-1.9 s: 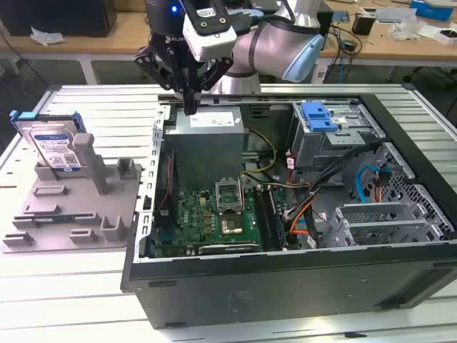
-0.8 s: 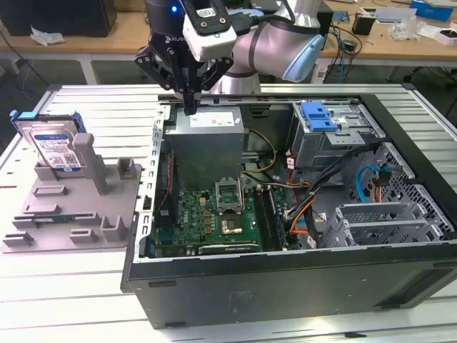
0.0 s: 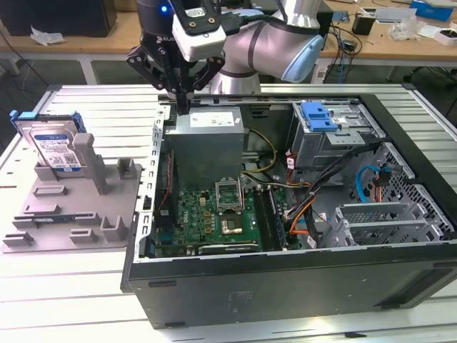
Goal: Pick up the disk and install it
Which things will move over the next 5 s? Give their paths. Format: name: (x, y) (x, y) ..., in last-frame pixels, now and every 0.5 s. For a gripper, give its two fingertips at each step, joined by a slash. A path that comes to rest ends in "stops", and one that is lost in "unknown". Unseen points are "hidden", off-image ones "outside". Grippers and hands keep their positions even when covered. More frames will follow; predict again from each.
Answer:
gripper: (187, 110)/(187, 110) (173, 106)/(173, 106) (162, 105)/(161, 105) (148, 103)/(148, 103) (137, 100)/(136, 100) (121, 98)/(120, 98) (106, 97)/(105, 97) (89, 98)/(89, 98) (75, 98)/(75, 98) (62, 99)/(62, 99) (56, 98)/(55, 98)

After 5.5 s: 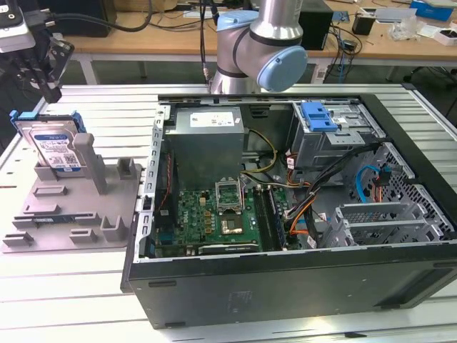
gripper: (55, 98)/(55, 98) (55, 99)/(55, 98) (53, 99)/(53, 99) (48, 99)/(48, 99) (47, 98)/(46, 98) stops

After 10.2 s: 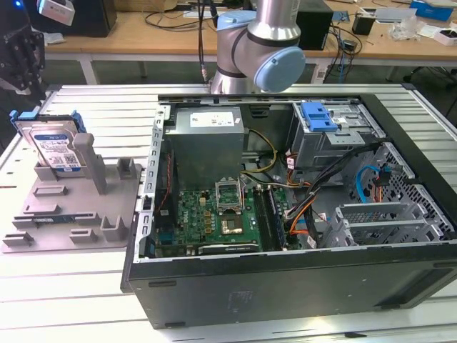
gripper: (39, 98)/(35, 103) (39, 95)/(28, 106) (37, 93)/(25, 106) (37, 93)/(26, 105) (37, 93)/(26, 105) (38, 93)/(27, 105) (40, 93)/(30, 106) (39, 94)/(29, 107) (37, 94)/(27, 107) stops

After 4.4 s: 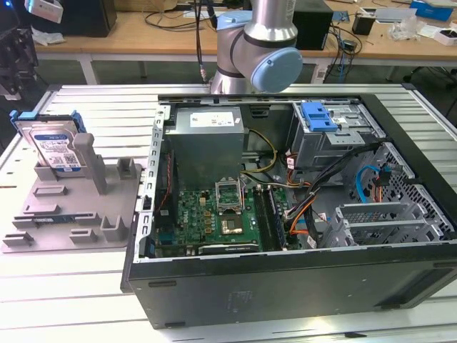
gripper: (36, 95)/(26, 108) (35, 97)/(26, 110) (34, 99)/(25, 112) (33, 101)/(24, 114) (32, 103)/(23, 116) (32, 103)/(23, 116) (32, 103)/(23, 116) (33, 104)/(24, 118) (34, 107)/(25, 120) stops

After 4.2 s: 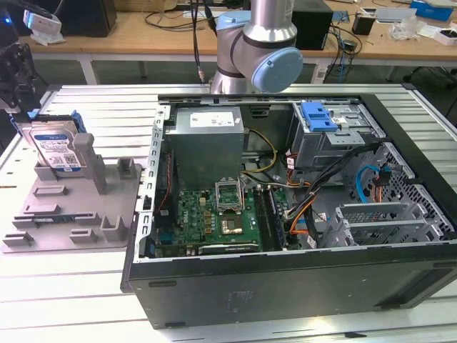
gripper: (34, 107)/(26, 120) (36, 109)/(27, 122) (37, 109)/(29, 122) (37, 110)/(28, 123) (36, 111)/(28, 124) (37, 112)/(29, 124) (37, 112)/(29, 125) (37, 114)/(28, 127) (37, 115)/(29, 128) stops

